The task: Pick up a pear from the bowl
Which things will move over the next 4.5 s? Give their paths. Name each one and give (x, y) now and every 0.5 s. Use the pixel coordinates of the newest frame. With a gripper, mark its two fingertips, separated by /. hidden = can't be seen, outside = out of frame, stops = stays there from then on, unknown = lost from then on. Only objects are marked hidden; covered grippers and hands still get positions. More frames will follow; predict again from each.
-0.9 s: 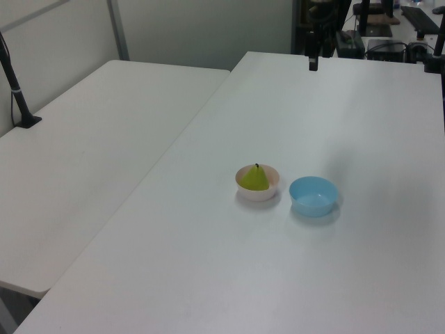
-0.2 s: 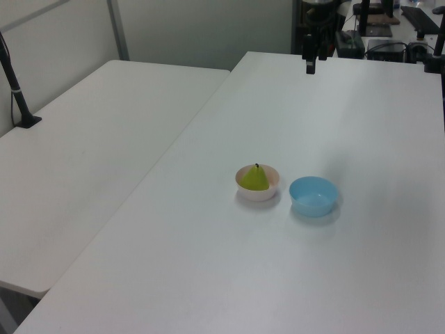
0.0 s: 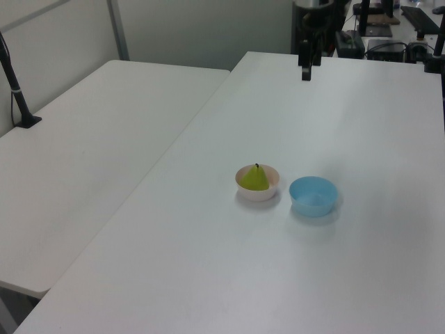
green pear: (254, 180) (254, 180) (254, 179) (254, 179) (250, 173) (261, 131) (279, 120) (285, 131) stops
gripper: (316, 67)/(307, 81) (277, 116)/(269, 134) (263, 159)/(255, 179) (259, 175)/(254, 191) (257, 174)/(252, 188) (262, 123)/(256, 135) (290, 106)/(285, 117) (288, 126)/(283, 139) (292, 89)/(283, 105) (323, 50)/(314, 65)

